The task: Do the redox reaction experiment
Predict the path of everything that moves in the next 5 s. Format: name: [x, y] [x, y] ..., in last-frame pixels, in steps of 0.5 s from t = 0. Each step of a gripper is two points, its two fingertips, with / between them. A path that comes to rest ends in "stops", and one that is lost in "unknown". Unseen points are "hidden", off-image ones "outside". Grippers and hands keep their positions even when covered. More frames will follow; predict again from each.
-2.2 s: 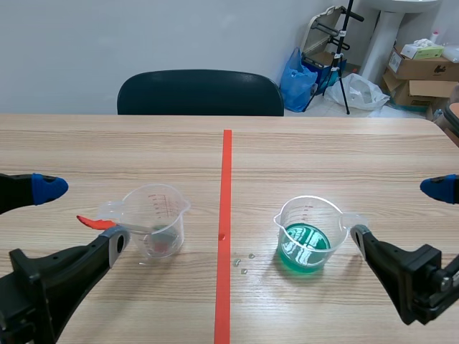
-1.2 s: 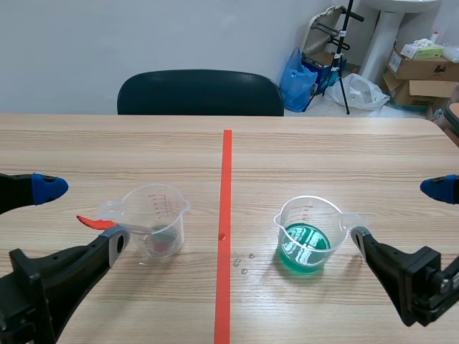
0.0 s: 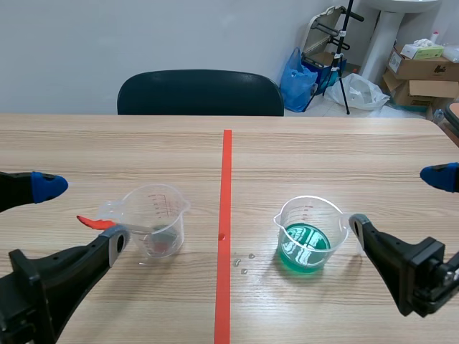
metal plate with red tab: [132, 229] [132, 229] [132, 229] [132, 229] [132, 229] [132, 229] [135, 222] [136, 216] [137, 198] [140, 162] [135, 141]
robot's left gripper: [54, 182]/[111, 219] [44, 185]/[104, 219] outside/[15, 293] outside outside stops
robot's right gripper: [363, 214]/[430, 171] [304, 205]/[363, 144] [190, 230]/[241, 149] [112, 267]/[159, 177] [77, 261]/[125, 181] [77, 237]/[127, 164] [98, 202]/[106, 190] [102, 196]/[104, 194] [106, 167]/[108, 165] [94, 108]/[96, 106] [99, 69]/[101, 67]

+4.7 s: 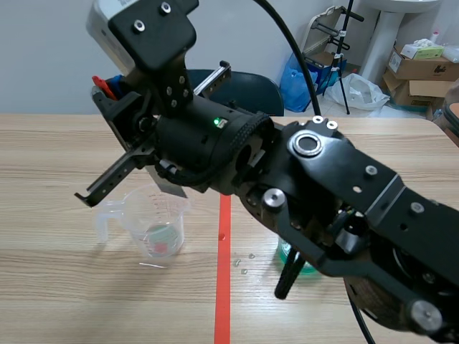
metal plate with red tab: [141, 147] [131, 137] [125, 130] [123, 130] [122, 130] [122, 130] [122, 130] [122, 130] [122, 130] [120, 129] [118, 127]
robot's right gripper: [104, 87]/[106, 86] [88, 54]/[91, 52] [88, 53]/[90, 52] [86, 50]/[88, 49] [86, 50]/[88, 49] [86, 50]/[88, 49] [86, 50]/[88, 49] [86, 50]/[88, 49] [86, 50]/[88, 49] [84, 48]/[86, 46] [82, 44]/[85, 43]

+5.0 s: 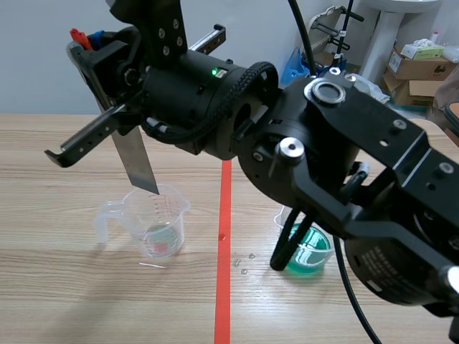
metal plate with red tab: [118, 127] [164, 122] [230, 132] [297, 143] [337, 150] [337, 153] stops
robot's right gripper: [82, 44]/[85, 43] [139, 43]/[141, 41] [258, 68]/[260, 67] [339, 64]/[341, 63] [345, 76]/[346, 75] [344, 83]/[346, 82] stops

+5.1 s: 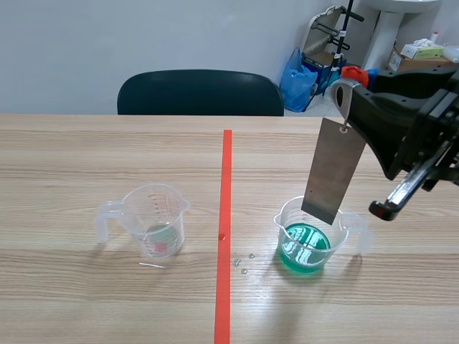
robot's left gripper: outside outside outside [156, 174]/[156, 174] [224, 197]/[224, 197] [267, 172]/[267, 172] [272, 179]/[272, 179] [272, 179]/[272, 179] [213, 168]/[213, 168] outside outside

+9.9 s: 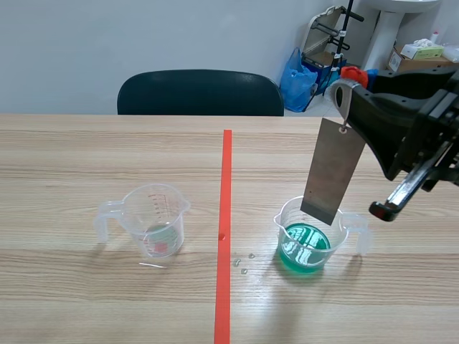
metal plate with red tab: [335, 156] [336, 164] [326, 186] [318, 207] [316, 211] stops
robot's right gripper: [344, 83]/[345, 82] [346, 92]/[348, 91] [337, 122]/[338, 122] [324, 154]/[326, 154] [320, 161]/[322, 160] stops

